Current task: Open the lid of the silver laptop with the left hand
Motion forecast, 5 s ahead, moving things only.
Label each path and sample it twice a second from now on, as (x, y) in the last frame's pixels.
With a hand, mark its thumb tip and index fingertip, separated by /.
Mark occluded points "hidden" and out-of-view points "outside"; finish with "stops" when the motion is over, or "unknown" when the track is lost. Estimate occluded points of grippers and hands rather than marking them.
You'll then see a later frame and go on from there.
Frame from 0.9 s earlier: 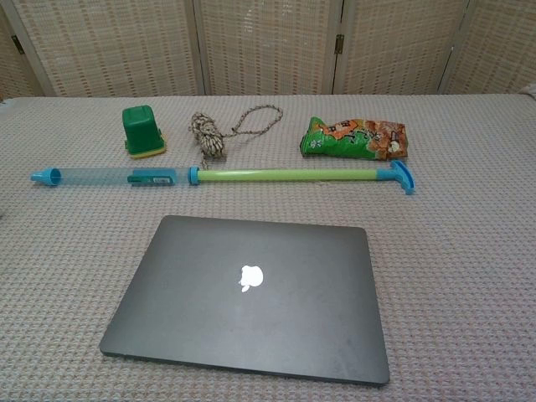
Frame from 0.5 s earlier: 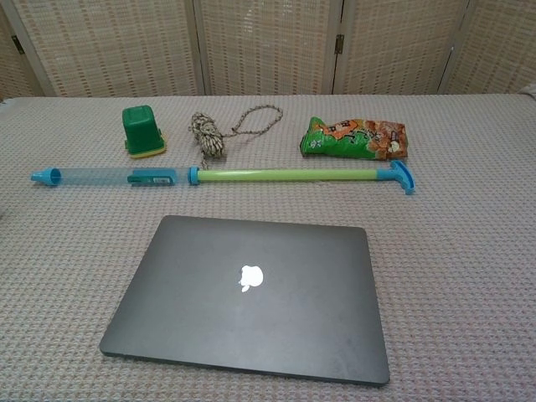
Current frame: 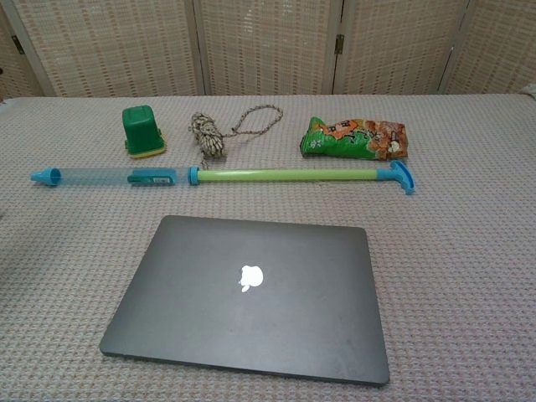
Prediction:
silver laptop: (254, 295) (254, 295) (254, 295) (254, 295) (254, 295) (255, 291) (257, 284) (262, 264) (260, 245) (261, 230) (265, 223)
left robot hand: outside (80, 267)/(169, 156) (132, 337)/(234, 239) (203, 370)/(309, 273) (229, 380)/(326, 287) (230, 375)/(317, 284) (233, 365)/(312, 279) (243, 318)/(308, 252) (243, 229)/(292, 160) (250, 180)/(293, 110) (257, 167)/(297, 98)
right robot hand: outside outside outside outside outside outside outside outside outside (534, 297)/(456, 214) (475, 322)/(385, 256)

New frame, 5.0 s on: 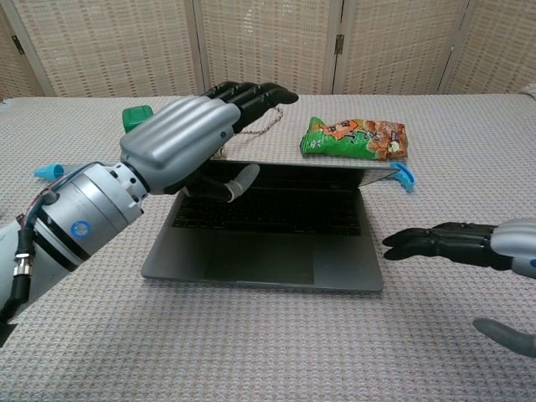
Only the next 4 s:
silver laptop: (265, 223) (265, 219) (266, 218) (267, 207) (266, 188) (263, 173) (259, 163) stops
blue and green water squirter: (224, 173) (225, 172) (228, 169) (229, 167) (229, 165) stops
left robot hand: (257, 167)/(297, 98) (259, 164)/(298, 98) (259, 166)/(298, 104) (256, 144)/(291, 81) (255, 103)/(286, 43) (247, 74)/(271, 22) (222, 68)/(235, 21) (179, 70)/(185, 28) (122, 78)/(131, 31)
right robot hand: (475, 322)/(385, 256) (364, 312)/(296, 265) (357, 317)/(293, 275) (350, 312)/(290, 271) (345, 308)/(285, 268) (339, 301)/(281, 262) (335, 297)/(280, 259) (334, 296)/(279, 256) (388, 244)/(327, 195)

